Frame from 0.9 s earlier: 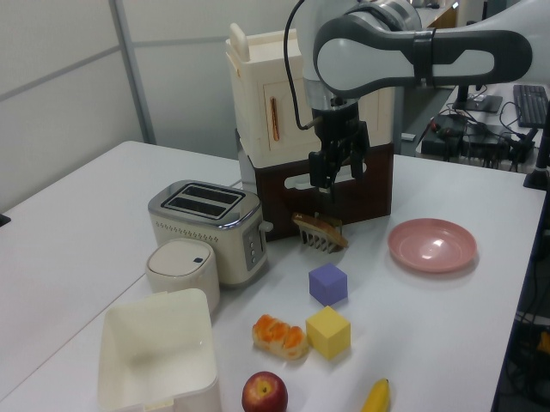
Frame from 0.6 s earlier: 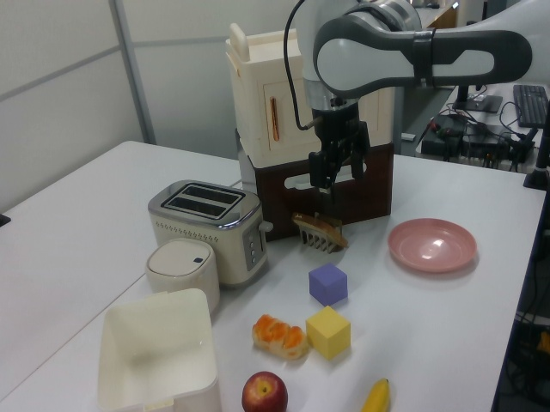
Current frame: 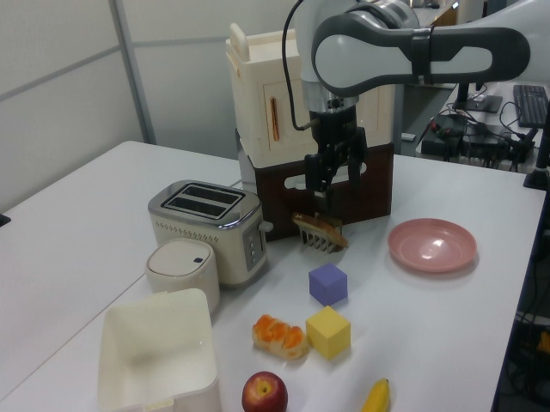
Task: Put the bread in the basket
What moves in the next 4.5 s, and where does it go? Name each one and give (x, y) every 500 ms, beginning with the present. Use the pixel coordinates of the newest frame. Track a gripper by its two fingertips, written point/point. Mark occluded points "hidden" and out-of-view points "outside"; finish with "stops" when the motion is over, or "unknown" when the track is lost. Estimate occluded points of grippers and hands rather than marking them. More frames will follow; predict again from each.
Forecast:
bread roll with orange topping: (280, 337) (280, 337) (280, 337) (280, 337) (281, 336) (284, 316) (279, 306) (262, 397) hidden hidden
gripper: (355, 185)/(327, 207) (329, 215)/(296, 235) (297, 262)/(264, 284) (289, 302)/(258, 327) (290, 318)/(263, 345) (285, 305)/(275, 315) (275, 299)/(268, 305) (256, 399)/outside outside (291, 348)/(256, 393)

